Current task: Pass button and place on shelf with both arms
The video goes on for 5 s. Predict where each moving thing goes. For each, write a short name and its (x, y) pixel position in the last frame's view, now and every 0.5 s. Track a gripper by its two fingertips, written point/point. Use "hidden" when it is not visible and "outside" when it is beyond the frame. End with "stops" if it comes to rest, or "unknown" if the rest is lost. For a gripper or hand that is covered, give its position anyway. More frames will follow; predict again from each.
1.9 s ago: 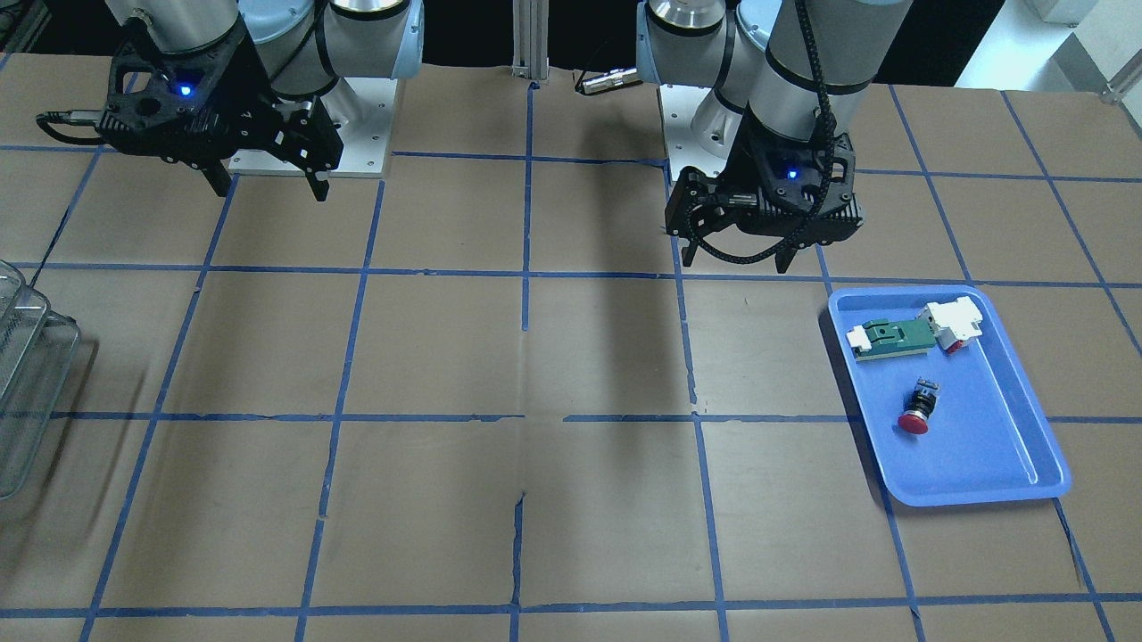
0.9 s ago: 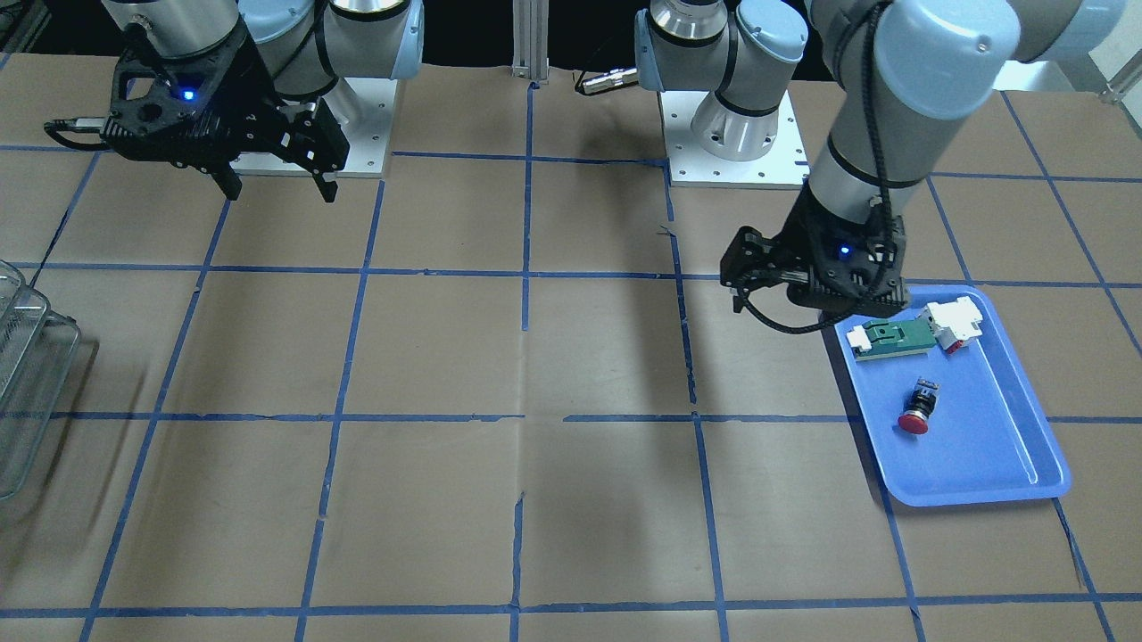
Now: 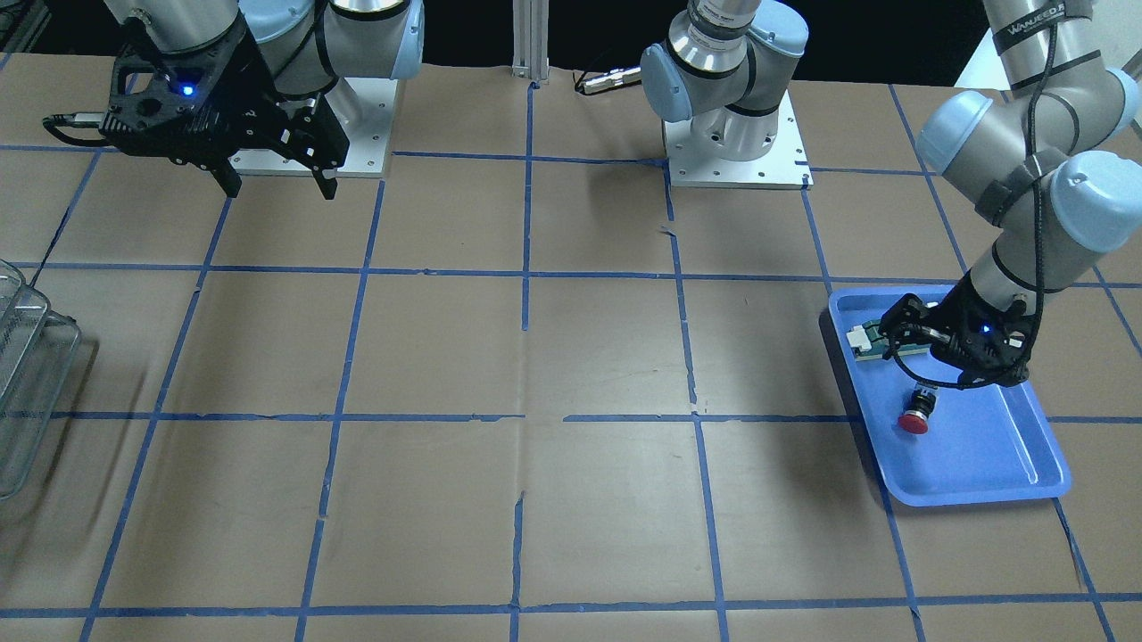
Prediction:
red push button with black body: (919, 407) (919, 407) (919, 407) (914, 407) (907, 407) (819, 388) (697, 352) (572, 291) (446, 230) (405, 206) (397, 196)
robot's left gripper: (953, 383)/(886, 356) (957, 403)/(898, 368) (948, 417)/(892, 383) (937, 410)/(910, 393) (934, 412)/(916, 395) (844, 397)/(830, 374) (692, 374)/(684, 348) (537, 323)/(536, 296) (443, 263)/(445, 235) (406, 231)/(410, 203) (401, 227)/(405, 199)
robot's right gripper: (326, 195)/(239, 192) (326, 194)/(239, 192) (326, 196)/(239, 194) (326, 196)/(239, 194) (322, 205)/(235, 202) (323, 200)/(233, 201) (344, 190)/(253, 216) (349, 176)/(266, 231) (348, 162)/(283, 235) (361, 130)/(305, 205) (369, 121)/(320, 196)

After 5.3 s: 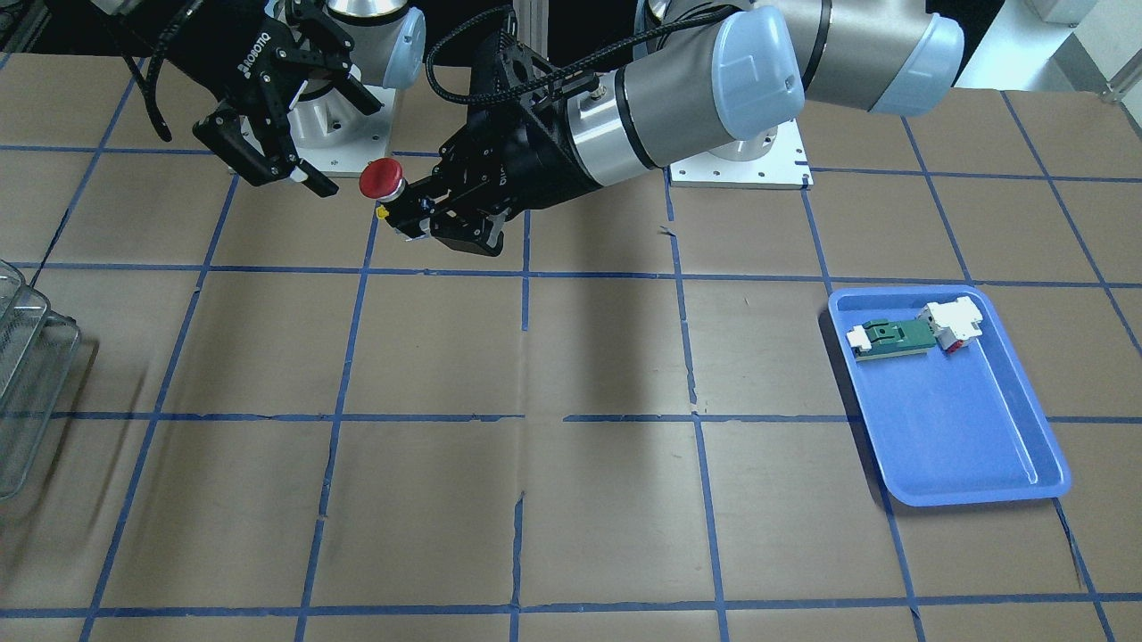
red push button with black body: (393, 191) (393, 191) (393, 185) (394, 174) (394, 165) (394, 164) (393, 163) (350, 185) (250, 238) hidden hidden
robot's left gripper: (401, 227)/(405, 199) (402, 228)/(406, 200) (401, 223)/(405, 195) (400, 207)/(403, 180) (403, 200)/(407, 172) (402, 200)/(406, 173) (401, 199)/(405, 165) (440, 217)/(431, 136) (541, 243)/(512, 171) (694, 285)/(637, 223) (788, 297)/(721, 244)
robot's right gripper: (372, 115)/(331, 191) (379, 109)/(344, 184) (382, 115)/(346, 191) (387, 129)/(353, 206) (398, 125)/(364, 203) (406, 146)/(389, 188) (404, 150)/(389, 186) (403, 150)/(388, 186) (310, 203)/(289, 236) (39, 296)/(8, 326) outside

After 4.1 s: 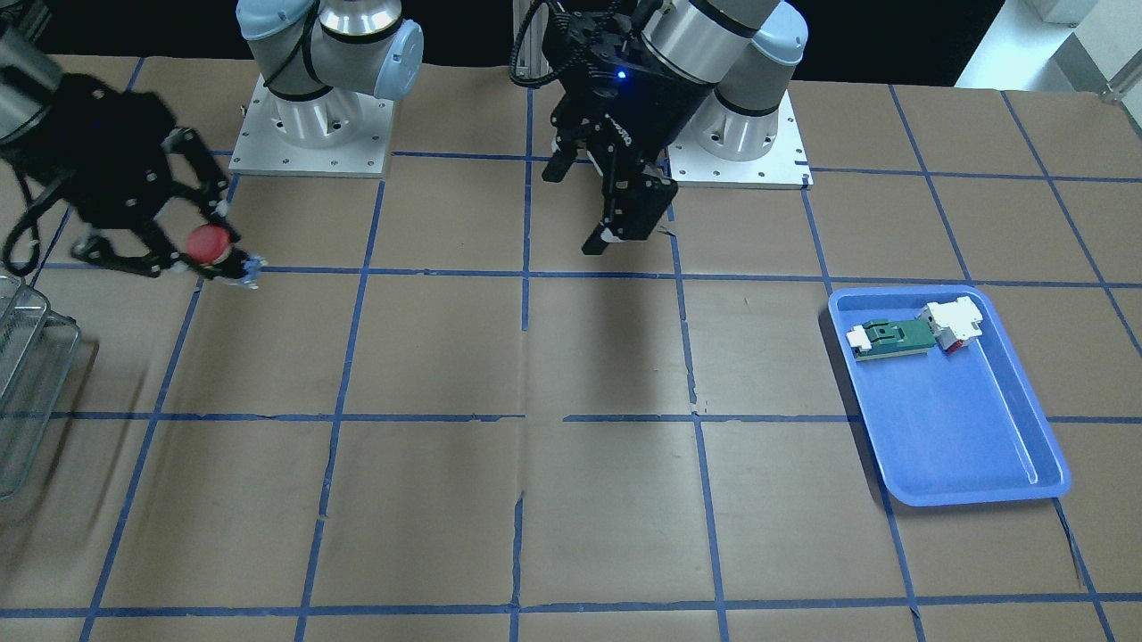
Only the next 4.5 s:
robot's left gripper: (583, 252)/(547, 184) (726, 291)/(665, 232) (804, 303)/(734, 253) (822, 288)/(740, 261) (772, 259)/(688, 248) (763, 244)/(680, 239) stops
robot's right gripper: (243, 234)/(220, 267) outside outside outside outside outside (140, 288)/(42, 331) (315, 214)/(216, 214) (320, 205)/(228, 195) (318, 258)/(225, 248)

